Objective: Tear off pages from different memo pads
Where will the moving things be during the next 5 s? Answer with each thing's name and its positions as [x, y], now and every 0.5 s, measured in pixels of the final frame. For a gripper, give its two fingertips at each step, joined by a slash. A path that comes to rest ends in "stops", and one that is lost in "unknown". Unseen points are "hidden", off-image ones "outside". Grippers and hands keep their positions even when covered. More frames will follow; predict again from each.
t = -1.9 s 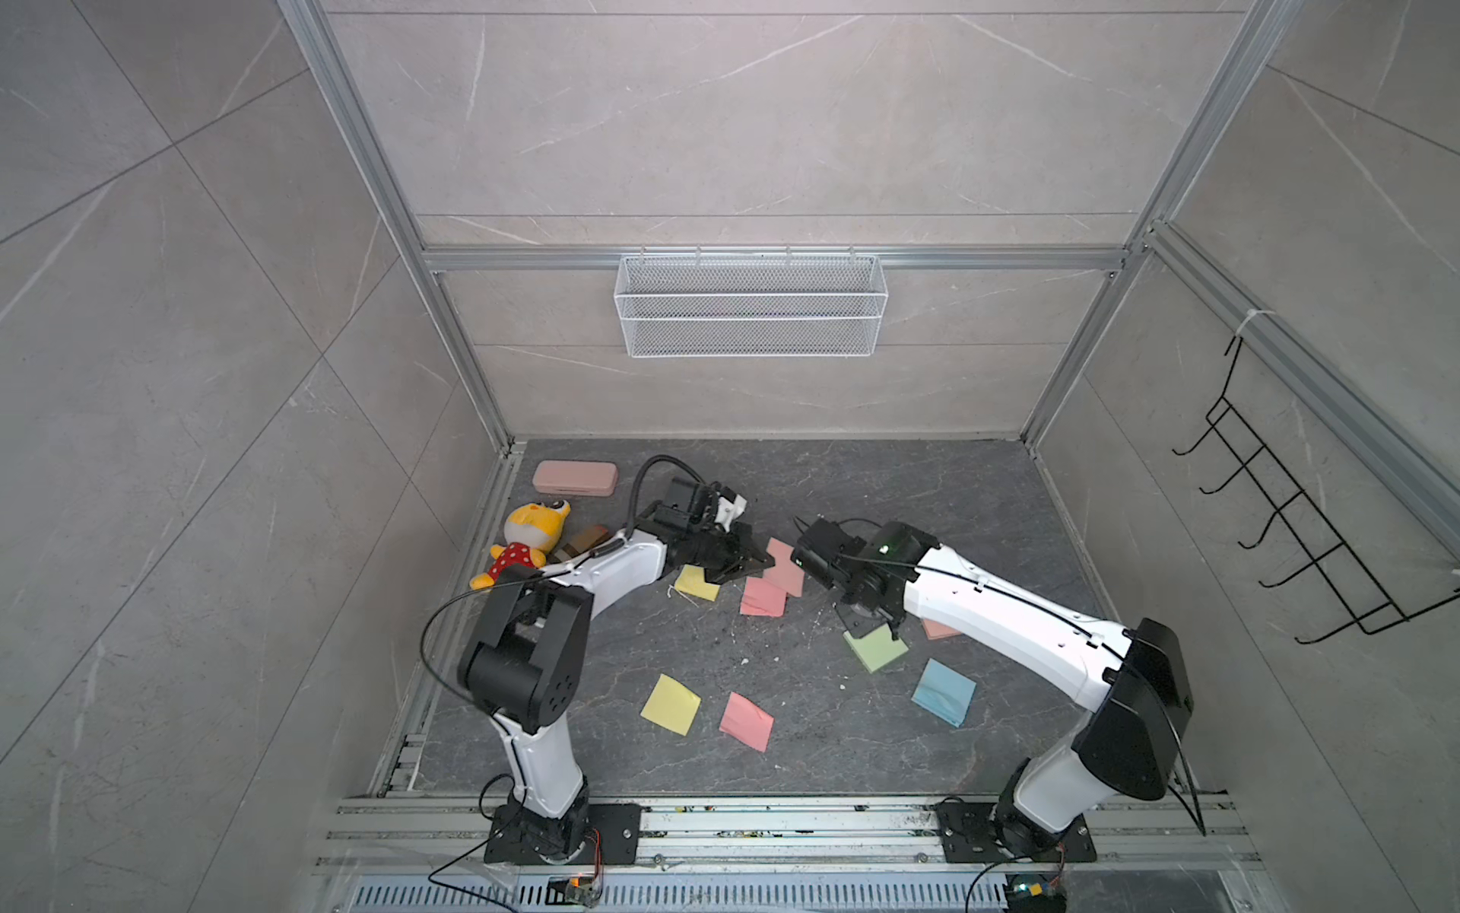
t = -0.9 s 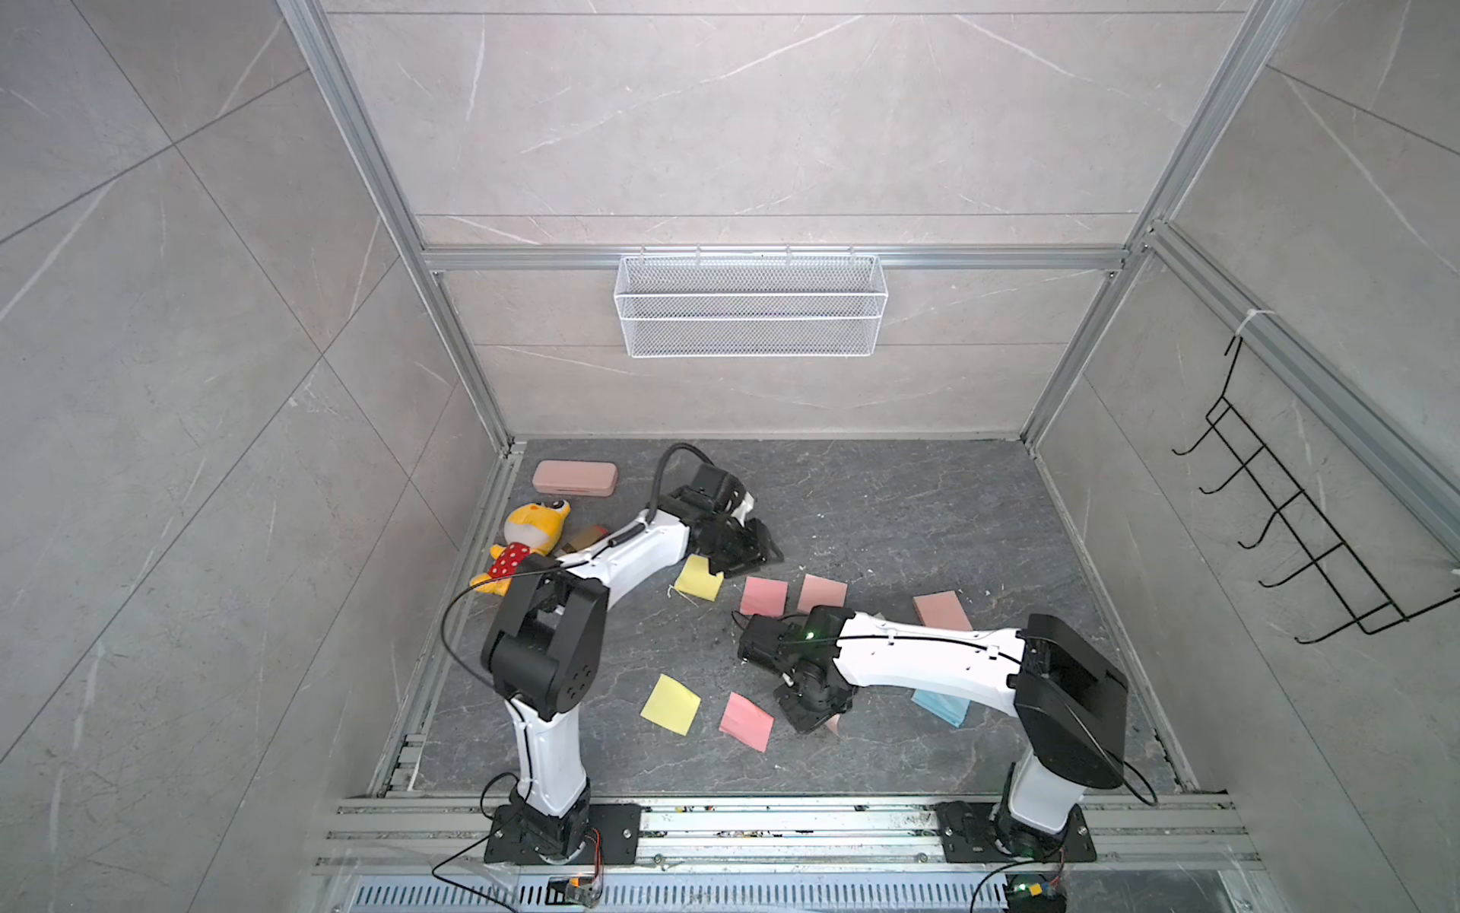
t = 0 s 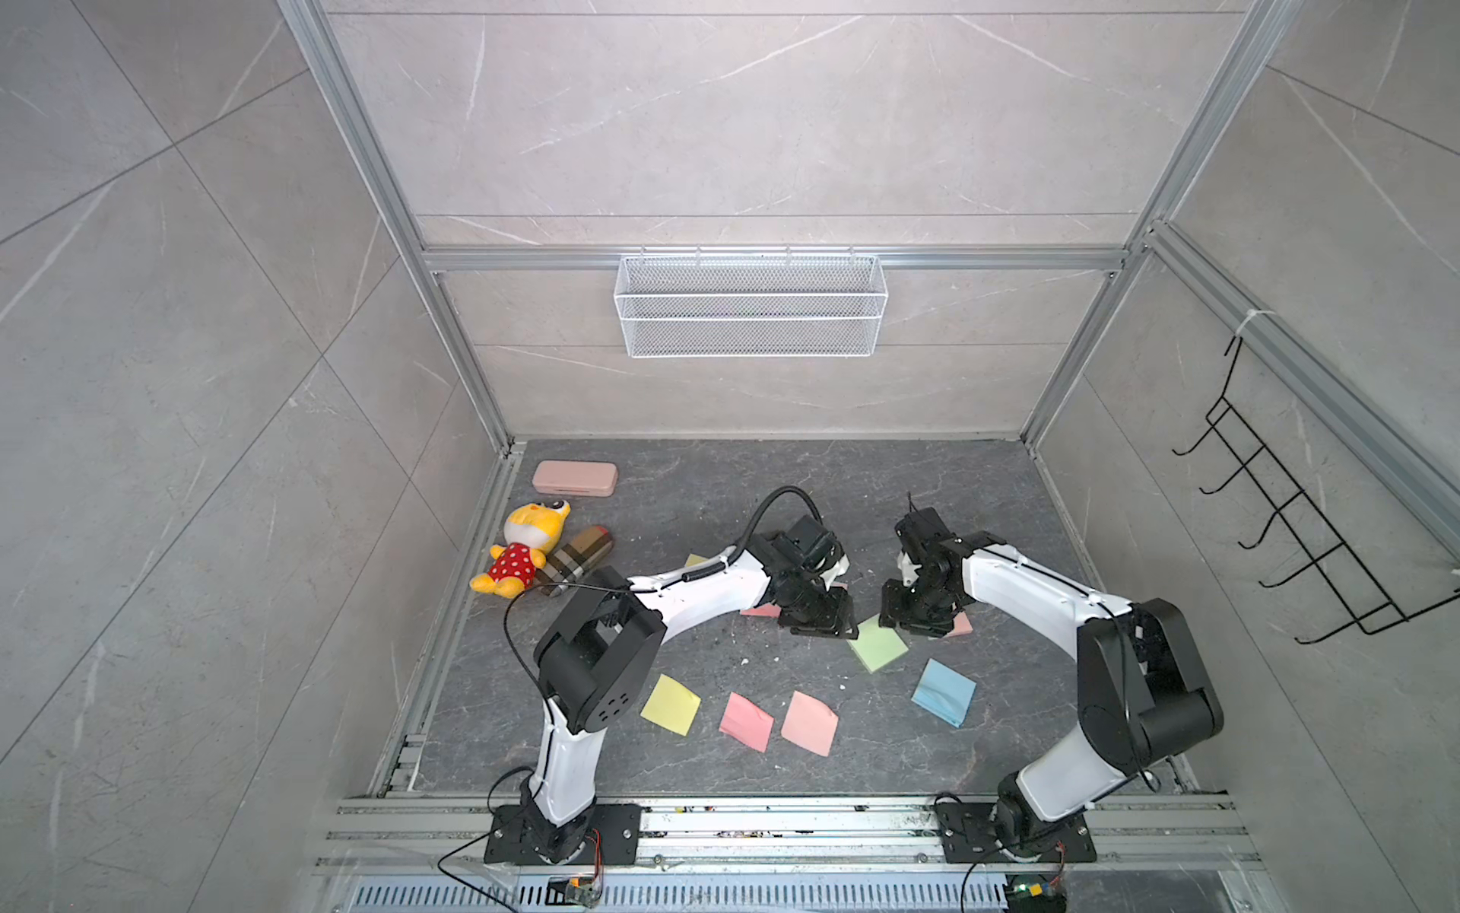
green memo pad: [876, 644] [855, 646] [847, 649] [851, 651] [853, 651] [847, 649] [844, 646] [841, 646] [827, 624] [815, 604] [810, 597]
green memo page: [876, 644] [855, 646] [847, 649] [851, 651] [853, 651] [847, 649] [844, 646] [841, 646] [827, 624] [815, 604] [810, 597]
robot's left gripper: [830, 632]/[854, 633] [812, 626]/[836, 626] [820, 622]/[844, 624] [829, 653]/[852, 656] [833, 648]/[856, 650] [824, 649]/[838, 650] [825, 651]/[838, 651] [818, 653]/[834, 653] [792, 602]/[810, 587] [807, 582]/[817, 568] [809, 585]/[817, 572]
robot's right gripper: [880, 624]/[909, 630] [848, 628]/[874, 630] [860, 652]/[888, 659] [854, 654]/[879, 666] [855, 653]/[878, 662] [853, 643]/[865, 649] [853, 645]/[865, 651] [861, 656]/[861, 657] [844, 629]/[844, 629] [829, 602]/[830, 602] [829, 601]/[829, 601]

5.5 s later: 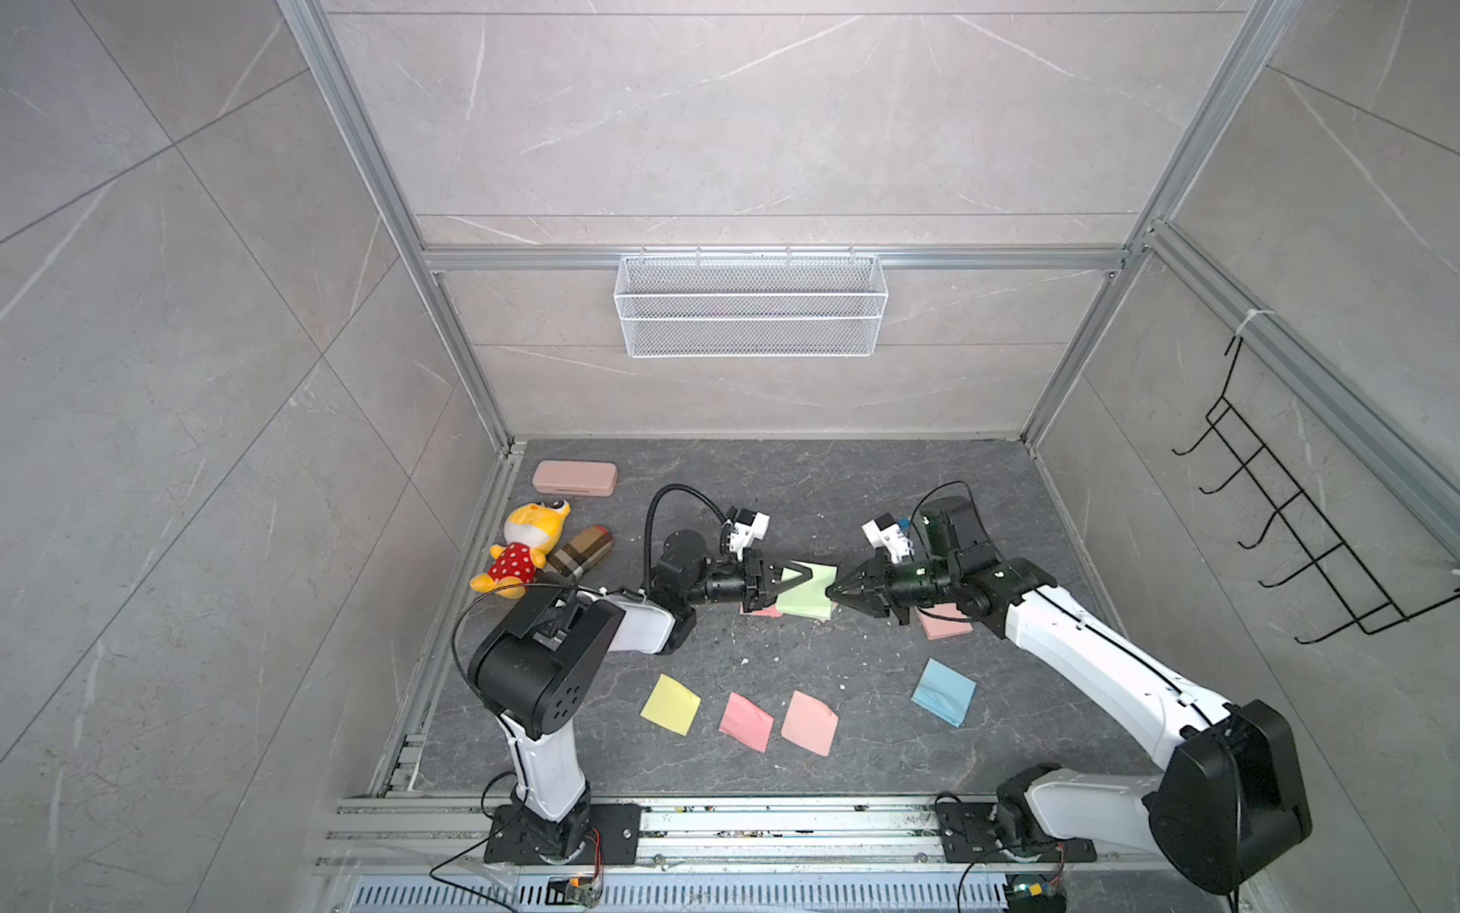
green memo pad: [805, 591] [793, 585] [781, 578] [773, 576] [785, 590] [792, 599] stops
green memo page: [805, 591] [793, 585] [781, 578] [773, 576] [785, 590] [792, 599] stops
robot's left gripper: [810, 580]/[812, 576] [789, 571]/[790, 569] [772, 558]/[775, 555] [774, 565]/[777, 562] [797, 585]/[799, 583] stops
robot's right gripper: [826, 594]/[827, 594] [833, 582]/[844, 588] [852, 558]/[871, 552] [827, 582]/[836, 578] [796, 633]/[820, 611] [797, 626]/[823, 603] [796, 627]/[823, 602] [798, 626]/[816, 608] [800, 625]/[807, 618] [803, 621]/[804, 620] [822, 583]/[847, 584]

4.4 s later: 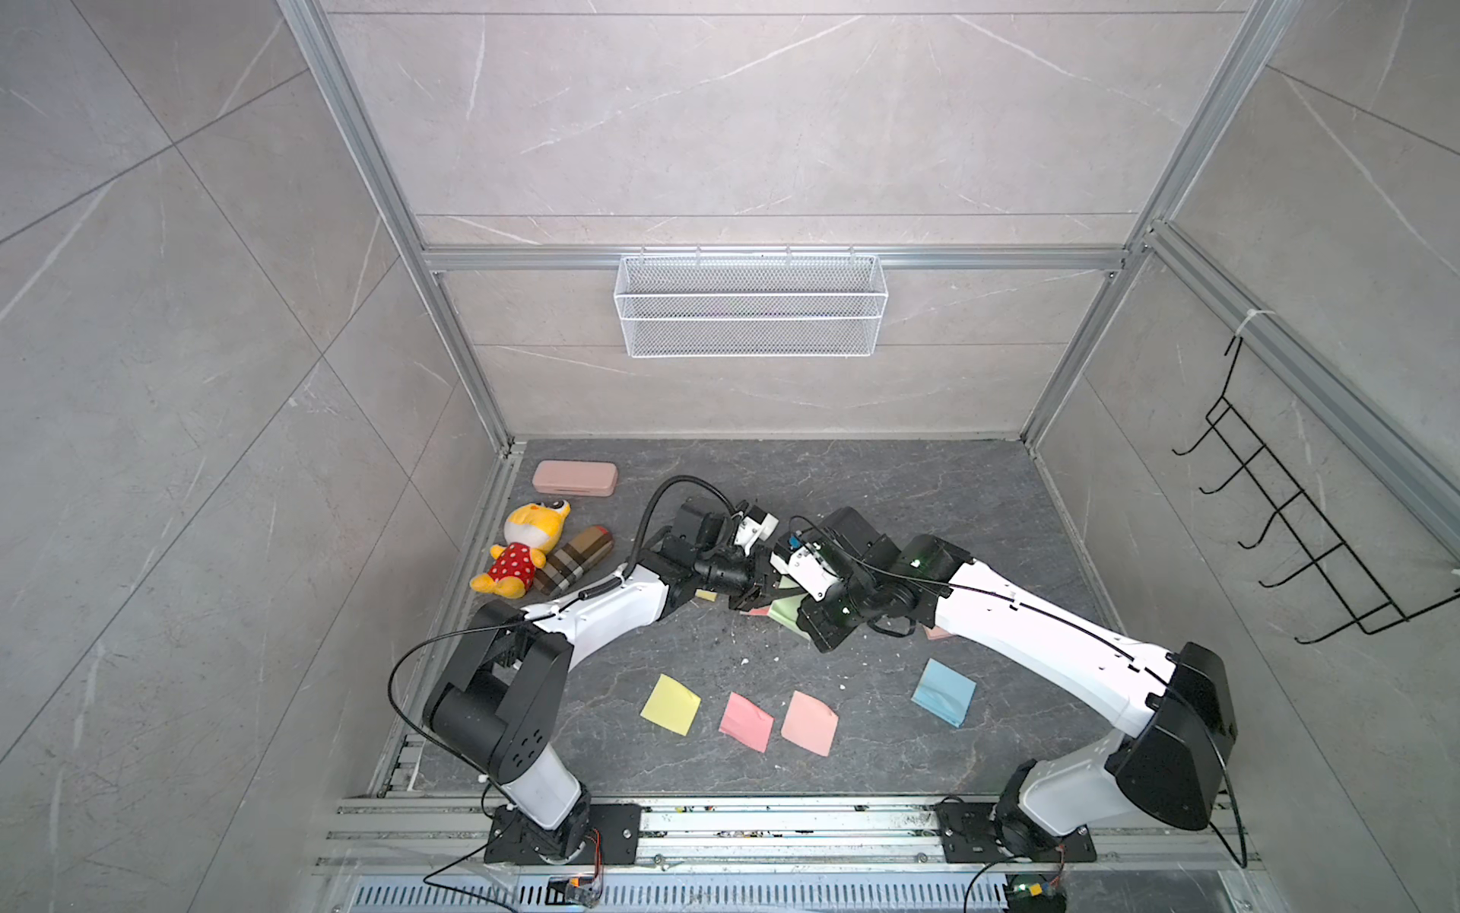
green memo pad: [792, 605] [794, 603] [801, 580] [799, 568] [795, 569] [787, 572] [788, 581] [790, 585] [791, 586] [793, 592] [796, 602]
green memo page: [792, 605] [794, 603] [801, 580] [799, 568] [795, 569] [787, 572] [788, 581] [790, 585] [791, 586] [793, 592] [796, 602]
robot's left gripper: [805, 592]/[807, 590] [797, 590]/[799, 587] [802, 566]/[803, 563] [798, 559]/[801, 550] [791, 553]/[792, 550] [779, 561]/[781, 557] [786, 569]/[789, 566] [788, 570]/[791, 567] [793, 568]/[796, 566] [799, 571]/[801, 568] [797, 580]/[800, 577]
robot's right gripper: [801, 624]/[802, 623] [821, 591]/[846, 586] [809, 586]/[825, 597] [811, 582]/[813, 584] [809, 581]/[812, 587] [779, 603]/[804, 588] [784, 612]/[806, 589] [786, 608]/[798, 596] [790, 608]/[792, 606] [794, 603]/[795, 602] [792, 617]/[815, 593]

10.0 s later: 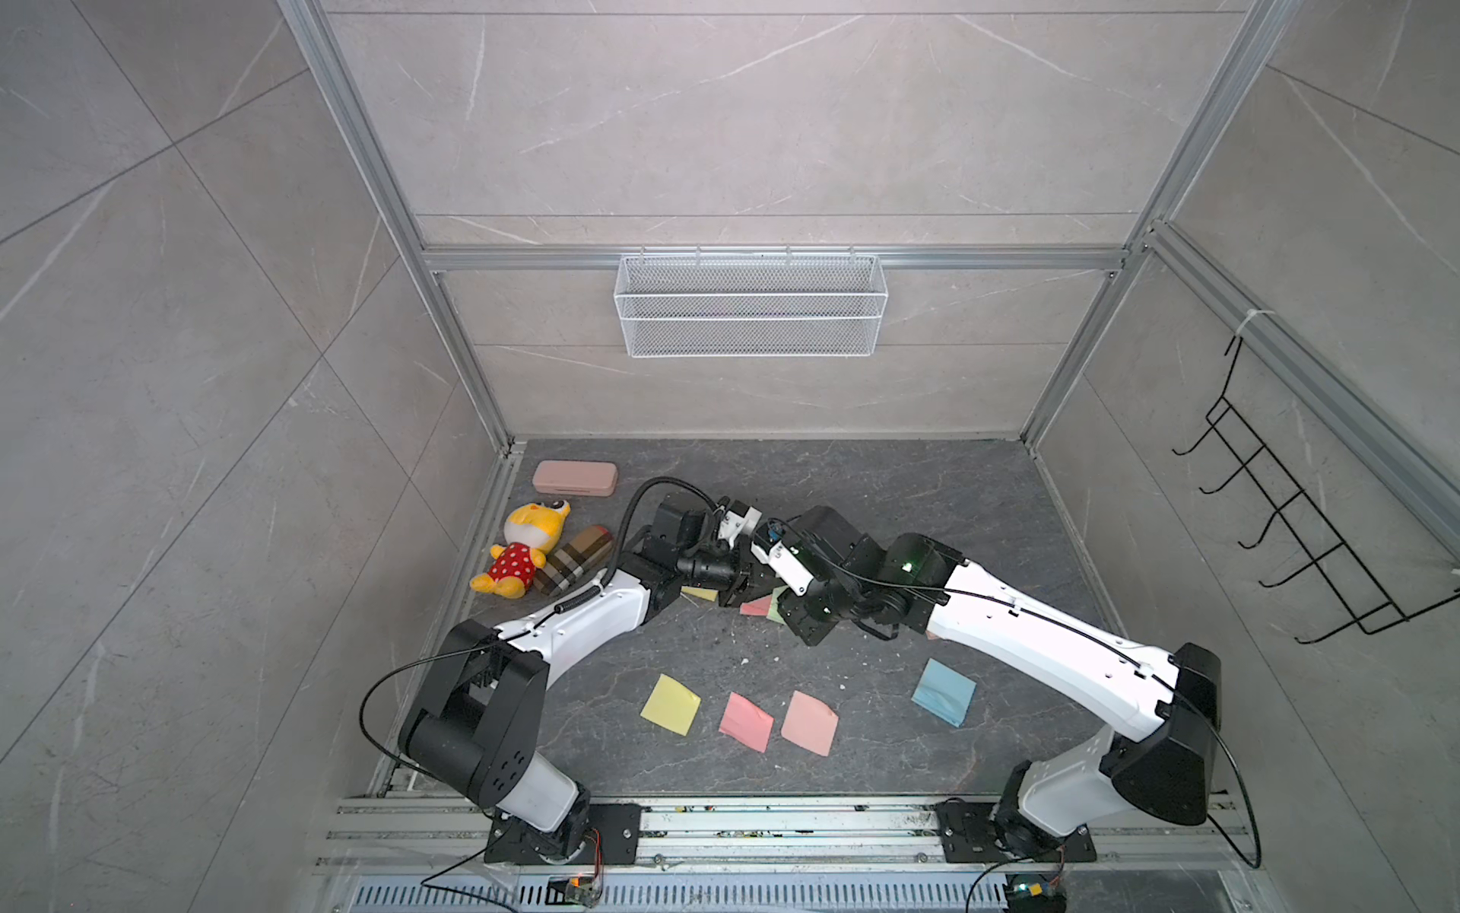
robot's right gripper: [782, 612]/[793, 601] [798, 593]/[802, 589] [819, 590]/[841, 574] [819, 593]/[842, 577] [816, 610]/[840, 586] [801, 608]/[817, 591] [798, 596]/[809, 586] [800, 592]/[806, 586] [813, 579]/[814, 579] [811, 577]/[812, 575] [821, 582]/[841, 564]

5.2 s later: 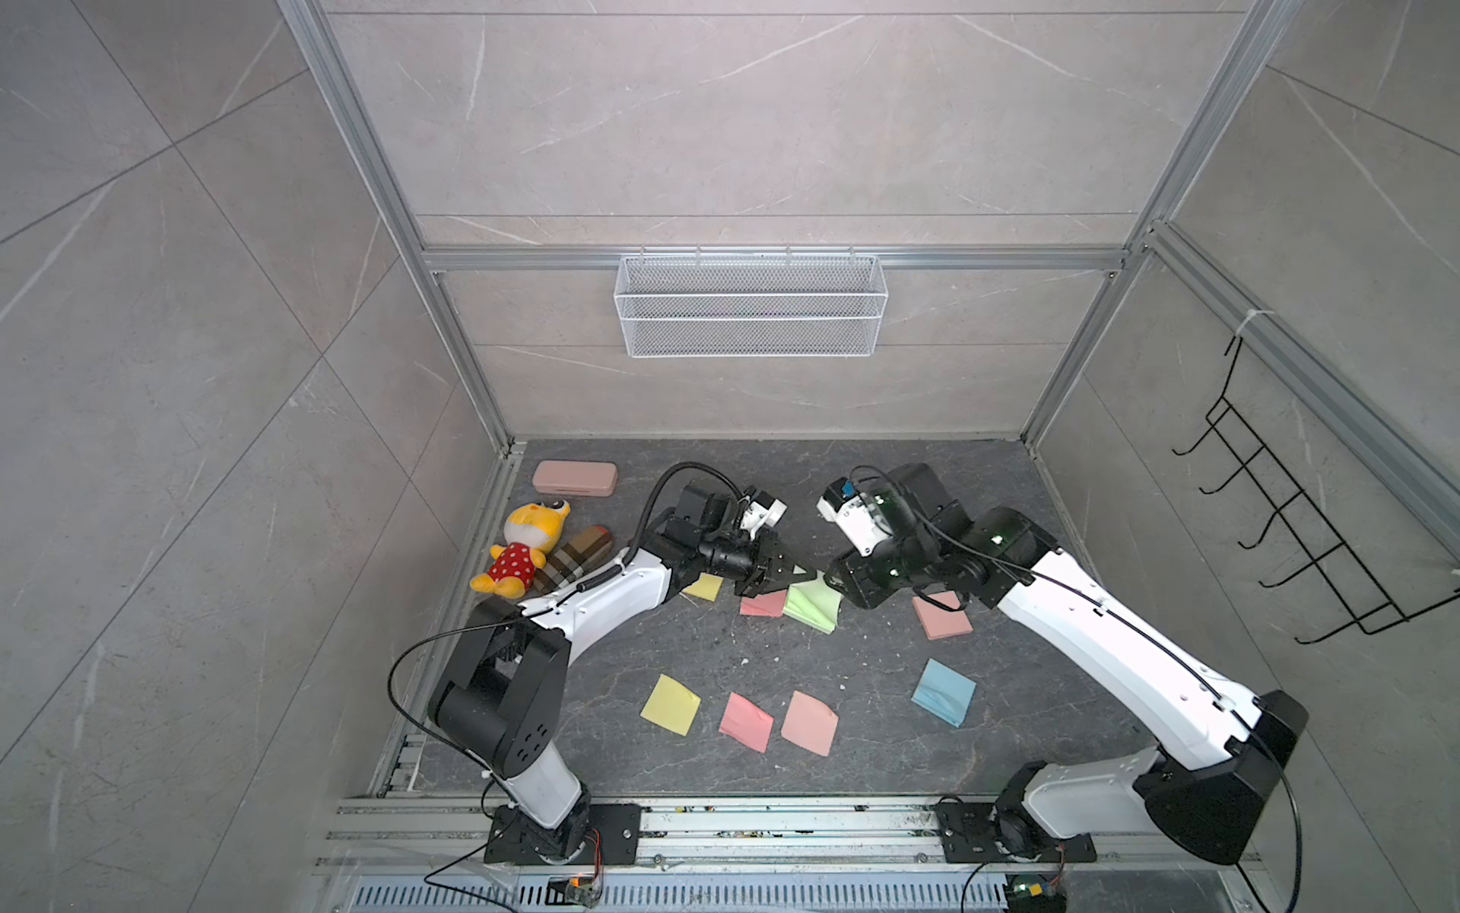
green memo pad: [812, 603] [809, 606] [808, 607] [805, 605] hidden [795, 596] [788, 584] [756, 581] [650, 579] [643, 585] [640, 589]
green memo page: [812, 603] [809, 606] [808, 607] [805, 605] hidden [795, 596] [788, 582] [807, 598] [893, 680] [889, 706] [885, 722]
robot's left gripper: [812, 579]/[815, 577] [812, 582]/[814, 580] [813, 583]/[815, 581] [814, 582]/[816, 580] [789, 577]/[802, 561] [777, 592]/[790, 586] [786, 582]/[788, 583] [754, 582]/[756, 581] [644, 577]/[648, 575] [617, 594]/[640, 587] [628, 566]/[656, 561]
robot's right gripper: [826, 582]/[844, 568] [812, 614]/[828, 597] [812, 612]/[825, 597] [805, 606]/[808, 601] [815, 591]/[815, 590] [812, 571]/[812, 569] [809, 558]/[809, 557] [873, 534]/[874, 533] [885, 674]/[886, 674] [863, 734]/[878, 725] [885, 643]/[912, 650]

